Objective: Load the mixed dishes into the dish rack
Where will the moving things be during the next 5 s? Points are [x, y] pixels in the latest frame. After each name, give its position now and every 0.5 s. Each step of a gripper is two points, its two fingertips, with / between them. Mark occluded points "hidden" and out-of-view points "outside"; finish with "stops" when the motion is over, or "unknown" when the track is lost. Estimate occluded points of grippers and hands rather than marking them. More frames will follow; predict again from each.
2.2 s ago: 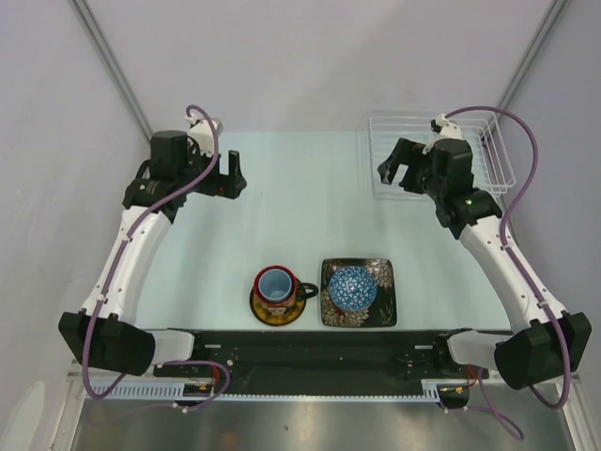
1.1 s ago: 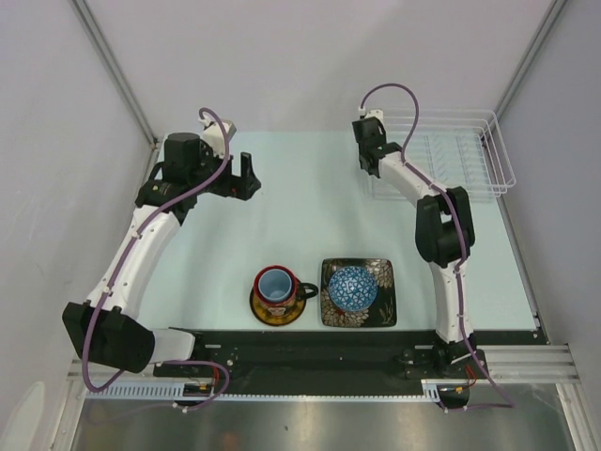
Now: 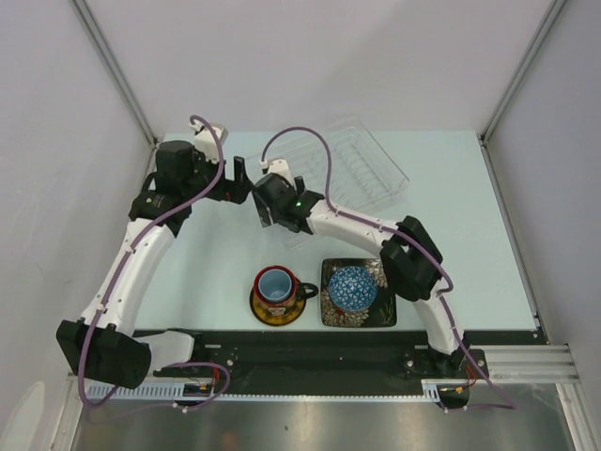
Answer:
clear wire dish rack: [329, 180] [333, 179] [338, 177] [339, 177] [337, 181] [331, 184] [323, 184] [321, 184] [321, 184] [323, 191] [324, 195]
robot's left gripper: [221, 176]/[252, 184] [230, 209]/[258, 213] [261, 187]/[289, 190] [259, 199]/[286, 202] [253, 196]/[281, 201] [240, 193]/[268, 196] [229, 193]/[257, 196] [228, 195]/[256, 198] [228, 195]/[256, 199] [228, 198]/[257, 201] [228, 207]/[256, 211]
robot's right gripper: [271, 213]/[298, 205] [358, 119]/[389, 123] [401, 150]/[429, 154] [405, 179]/[427, 182] [395, 195]/[416, 198] [415, 195]/[442, 202] [406, 197]/[433, 203] [405, 160]/[431, 167] [385, 194]/[408, 197] [387, 217]/[410, 220] [392, 226]/[416, 230]

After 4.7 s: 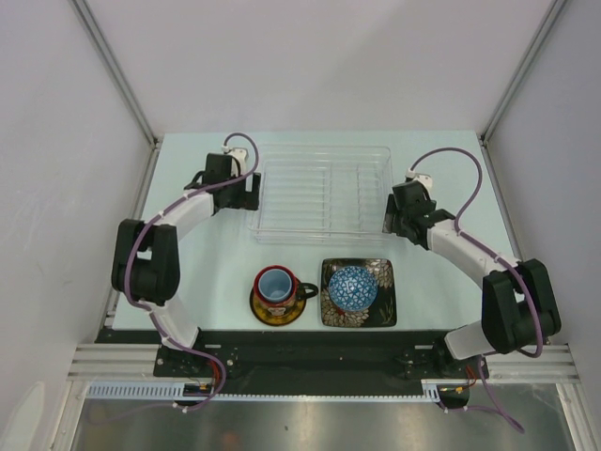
blue patterned bowl: [352, 288] [352, 288] [352, 288] [352, 288] [352, 288] [352, 288] [351, 288] [348, 288] [347, 282] [363, 219] [371, 160]
robot's left gripper: [229, 199]/[257, 203] [229, 215]/[257, 220] [229, 219]/[258, 225] [229, 223]/[258, 229] [215, 172]/[248, 180] [208, 190]/[241, 199] [208, 199]/[241, 207] [206, 197]/[239, 206] [207, 201]/[239, 210] stops
robot's right gripper: [391, 226]/[415, 229] [392, 225]/[417, 230] [392, 223]/[416, 228] [390, 220]/[417, 224] [358, 236]/[384, 234] [358, 278]/[383, 274] [360, 285]/[377, 282] [366, 285]/[367, 284] [368, 274]/[368, 274] [388, 212]/[388, 212] [391, 147]/[391, 147]

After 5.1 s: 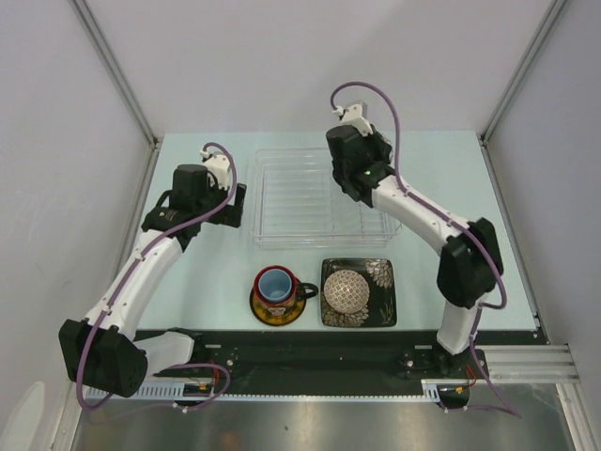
blue patterned bowl: [372, 152] [375, 149] [372, 174] hidden hidden [371, 179] stops
brown patterned bowl: [346, 291] [346, 291] [346, 291] [346, 291] [346, 291] [346, 291] [346, 291] [349, 287] [352, 281] [357, 237] hidden
robot's right gripper: [390, 146]/[390, 146] [386, 142]/[386, 142] [379, 168]/[379, 168] [372, 175]/[381, 170] [366, 171]/[394, 161] [354, 256]/[384, 251] [354, 290]/[378, 291] [354, 298]/[369, 299] [362, 293]/[362, 293] [386, 230]/[386, 230] [381, 196]/[381, 196]

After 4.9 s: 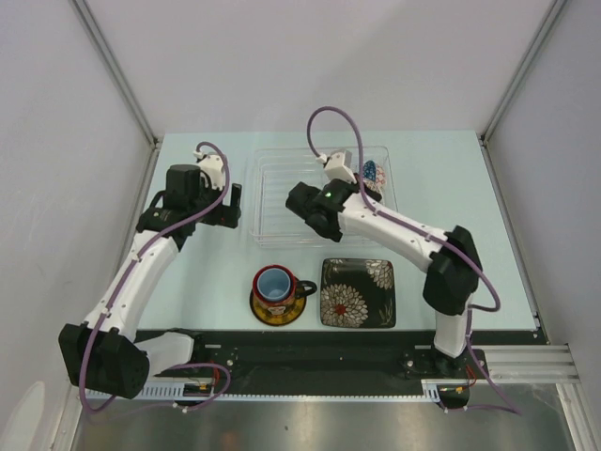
brown patterned bowl: hidden [384, 200] [382, 203] hidden hidden [377, 218] stops
robot's left gripper: [206, 205]/[239, 213] [206, 206]/[238, 213] [206, 206]/[238, 213] [206, 208]/[238, 215] [206, 208]/[238, 215] [206, 206]/[238, 213] [257, 195]/[283, 217] [306, 243]/[317, 276] [319, 256]/[325, 289] [317, 264]/[321, 296] [322, 258]/[324, 291]
robot's right gripper: [380, 194]/[380, 194] [394, 196]/[394, 196] [395, 201]/[395, 201] [389, 208]/[389, 208] [386, 217]/[392, 214] [378, 209]/[397, 204] [388, 261]/[419, 266] [380, 292]/[406, 302] [376, 293]/[400, 304] stops

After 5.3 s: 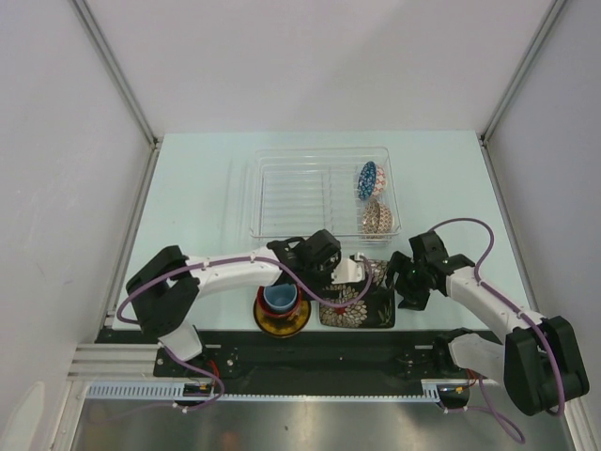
black floral square plate: [358, 292] [357, 292] [361, 292] [354, 289] [355, 291] [359, 288] [322, 208] hidden hidden hidden hidden
robot's left gripper: [318, 258]/[320, 290] [314, 262]/[314, 294] [322, 269]/[319, 301] [322, 271]/[319, 302] [320, 269]/[317, 301] [348, 200]/[361, 236] [216, 144]/[251, 163] [201, 179]/[235, 192] [206, 180]/[238, 191] stops
robot's right gripper: [376, 291]/[398, 305] [375, 291]/[395, 303] [374, 290]/[391, 302] [363, 286]/[377, 295] [364, 299]/[366, 300] [377, 303]/[380, 304] [343, 207]/[346, 205] [330, 122]/[331, 118] [346, 151]/[347, 147] [352, 156]/[352, 152] [343, 155]/[343, 151]

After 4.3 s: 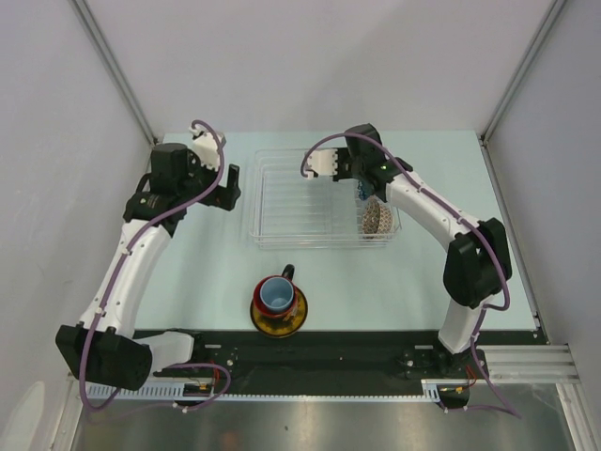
blue patterned bowl: [371, 179] [371, 179] [371, 179] hidden hidden hidden hidden hidden hidden [375, 167] [375, 167]
brown patterned bowl: [377, 218] [377, 218] [377, 218] [376, 216] [376, 213] [378, 208] stops
robot's left gripper: [207, 180]/[239, 191] [208, 182]/[240, 193] [209, 184]/[240, 194] [209, 184]/[240, 195] [210, 187]/[241, 197] [210, 189]/[240, 199] [210, 190]/[241, 200] [211, 191]/[242, 201] [208, 189]/[240, 200] [222, 196]/[250, 204] [242, 194]/[268, 204]
robot's right gripper: [351, 156]/[351, 153] [346, 153]/[346, 149] [342, 160]/[341, 156] [343, 163]/[343, 159] [336, 161]/[336, 158] [345, 155]/[344, 151] [348, 154]/[348, 151] [348, 167]/[347, 153] [347, 176]/[350, 144] [374, 165]/[404, 146] [400, 187]/[433, 189]

